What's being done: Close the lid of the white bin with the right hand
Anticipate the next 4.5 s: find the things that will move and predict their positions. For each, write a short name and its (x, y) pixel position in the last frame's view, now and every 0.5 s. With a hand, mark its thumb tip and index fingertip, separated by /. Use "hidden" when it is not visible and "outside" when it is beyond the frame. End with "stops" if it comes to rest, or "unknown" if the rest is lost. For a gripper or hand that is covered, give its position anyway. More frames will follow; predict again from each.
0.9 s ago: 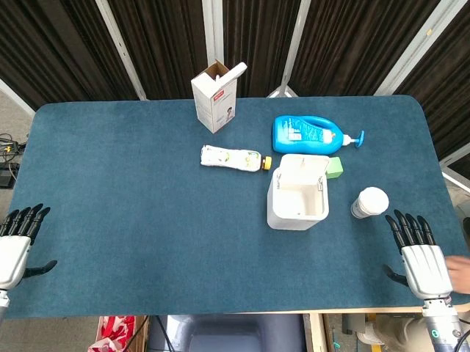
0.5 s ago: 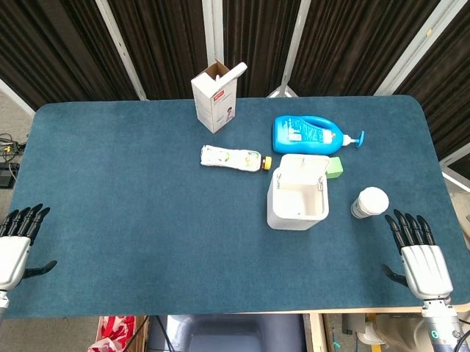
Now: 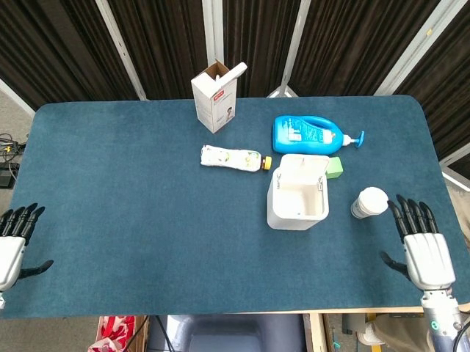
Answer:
white bin lid: (303, 169) (303, 169) (303, 169) (303, 169) (302, 174) (302, 184) (301, 191) stops
right robot hand: (380, 252)/(389, 201) (383, 185)/(377, 149) (342, 161)/(333, 129) (325, 166)/(313, 143) (315, 180)/(302, 162) (312, 199)/(297, 184) (307, 215)/(291, 200) (305, 221)/(289, 206) (307, 216)/(292, 200) (336, 219)/(332, 181)

